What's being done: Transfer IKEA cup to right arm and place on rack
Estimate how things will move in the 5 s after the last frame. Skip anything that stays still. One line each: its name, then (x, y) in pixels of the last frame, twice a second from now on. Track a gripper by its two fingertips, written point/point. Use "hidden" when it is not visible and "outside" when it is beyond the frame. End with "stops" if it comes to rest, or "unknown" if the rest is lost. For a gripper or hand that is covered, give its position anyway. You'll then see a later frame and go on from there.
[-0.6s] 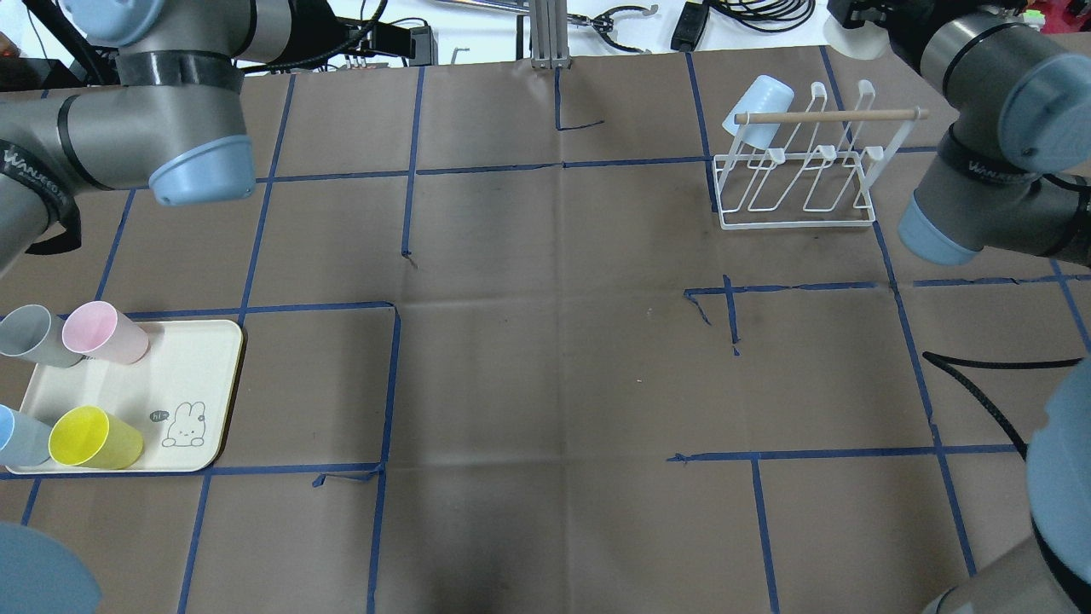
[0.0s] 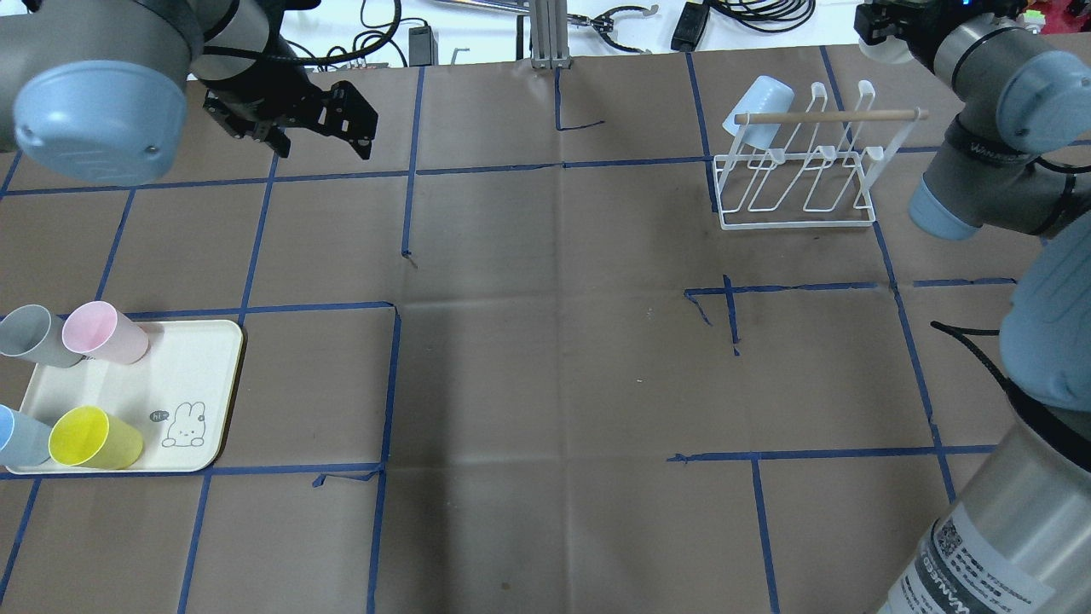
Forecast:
white cup: (888, 34) (885, 48) (881, 62) (866, 93) (858, 111) (852, 110) (849, 109) (849, 109) hidden hidden hidden
robot's left gripper: (291, 150)/(365, 151) (251, 210)/(335, 209) (246, 221)/(332, 219) (246, 220)/(332, 218) (256, 220)/(342, 218) stops
robot's right gripper: outside (868, 20)/(915, 11) (857, 40)/(903, 31) (852, 48)/(906, 38) (849, 45)/(916, 32) (855, 34)/(923, 25) (822, 67)/(894, 59) (765, 139)/(839, 133) (742, 182)/(820, 175) (723, 233)/(807, 220) (747, 268)/(838, 257)

